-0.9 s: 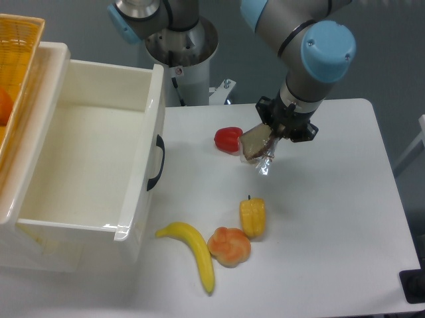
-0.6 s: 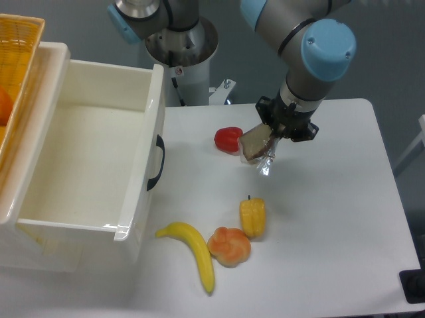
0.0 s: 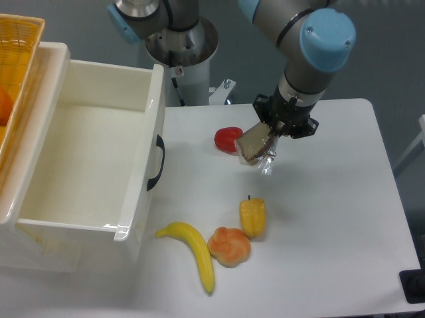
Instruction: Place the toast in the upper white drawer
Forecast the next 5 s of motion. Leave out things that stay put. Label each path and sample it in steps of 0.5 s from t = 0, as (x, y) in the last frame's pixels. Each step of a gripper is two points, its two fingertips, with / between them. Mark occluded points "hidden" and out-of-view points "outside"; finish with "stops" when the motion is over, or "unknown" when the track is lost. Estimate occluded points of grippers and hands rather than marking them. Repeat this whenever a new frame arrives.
plastic-wrapped toast slice: (255, 142) (240, 115) (209, 85) (189, 79) (167, 77) (139, 88) (116, 101) (99, 115) (96, 131) (117, 161) (118, 165)
gripper: (277, 138)/(277, 138) (260, 110)/(260, 110) (230, 74)/(230, 74) (209, 65)/(209, 65) (190, 64)/(190, 64) (160, 72)/(160, 72) (134, 98)/(134, 98) (120, 109)/(120, 109) (118, 119)/(102, 107) (130, 126)/(94, 100) (153, 124)/(113, 98)

